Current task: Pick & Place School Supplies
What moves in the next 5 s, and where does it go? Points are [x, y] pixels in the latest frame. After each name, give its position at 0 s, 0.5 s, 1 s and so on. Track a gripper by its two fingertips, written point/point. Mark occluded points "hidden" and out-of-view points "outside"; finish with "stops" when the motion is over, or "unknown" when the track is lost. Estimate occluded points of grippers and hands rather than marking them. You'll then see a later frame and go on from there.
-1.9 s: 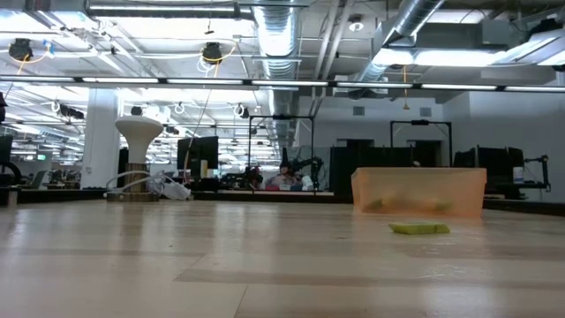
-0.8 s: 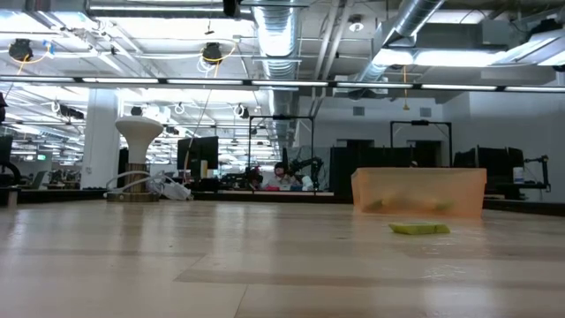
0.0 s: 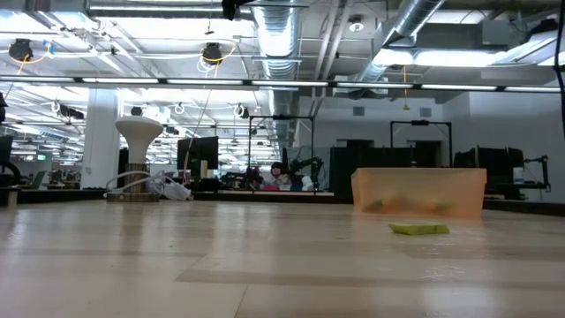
yellow-green rectangular eraser: [419, 229] [419, 229] [419, 229] [419, 229] [419, 229] [419, 229] [419, 229] [419, 229] [417, 228] [411, 227] [407, 226]
robot's left gripper: outside outside outside [278, 2]/outside [312, 36]/[312, 36] [355, 89]/[355, 89] [394, 129]/[394, 129] [385, 196]/[385, 196] [401, 184]/[401, 184] [426, 219]/[426, 219] [418, 186]/[418, 186]

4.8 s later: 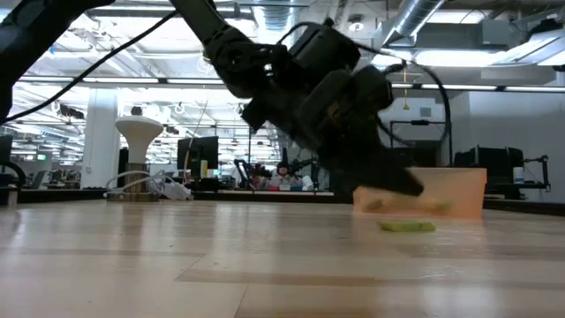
yellow-green rectangular eraser: [407, 226] [407, 226] [406, 226] [405, 225] [404, 225] [400, 222] [403, 224] [407, 226] [406, 225] [401, 220] [398, 219]
robot's left gripper: [419, 194]/[419, 194] [406, 209]/[406, 209] [392, 221]/[392, 221] [408, 185]/[408, 185] [397, 217]/[397, 217] [388, 227]/[388, 227] [368, 243]/[368, 243] [395, 207]/[395, 207] [395, 219]/[395, 219] [381, 229]/[381, 229] [378, 231]/[378, 231]

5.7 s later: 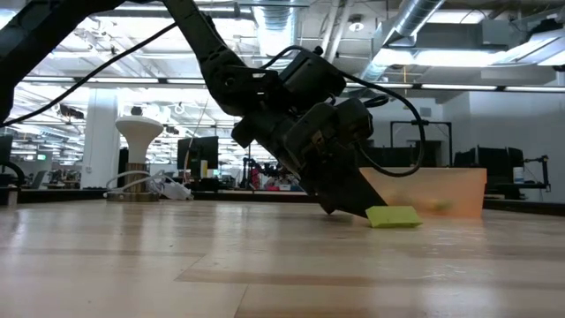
robot's left gripper: [383, 230]/[383, 230] [383, 229]/[383, 229] [385, 227]/[385, 227] [386, 224]/[386, 224] [378, 188]/[378, 188] [347, 42]/[347, 38] outside outside outside outside outside
robot's right gripper: outside outside outside outside outside outside [379, 2]/[374, 28] [388, 105]/[374, 122] [413, 168]/[394, 180] [403, 183]/[387, 194] [401, 191]/[386, 202]

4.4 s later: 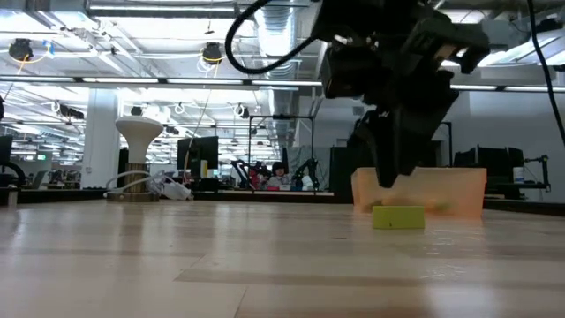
robot's right gripper: [402, 176]/[386, 187] [405, 193]/[389, 203] [400, 217]/[386, 224] [382, 246]/[380, 247] [336, 214]/[336, 215] [336, 76]/[336, 77] outside outside outside outside outside

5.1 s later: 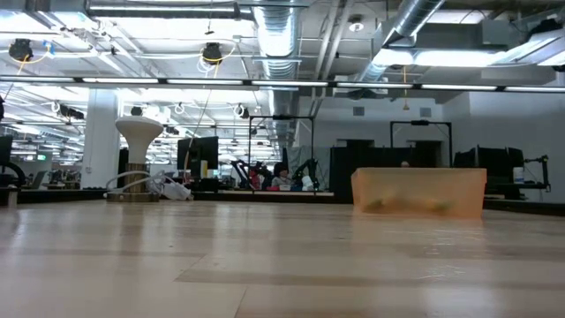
robot's left gripper: outside outside outside outside outside outside [145, 41]/[139, 29] [141, 78]/[136, 66] [138, 83]/[132, 71] [136, 70]/[130, 58] [145, 62]/[139, 50]
robot's right gripper: outside outside outside outside outside outside [499, 10]/[481, 32] [515, 44]/[492, 68] outside/[533, 68] outside/[541, 56] [441, 75]/[434, 91]

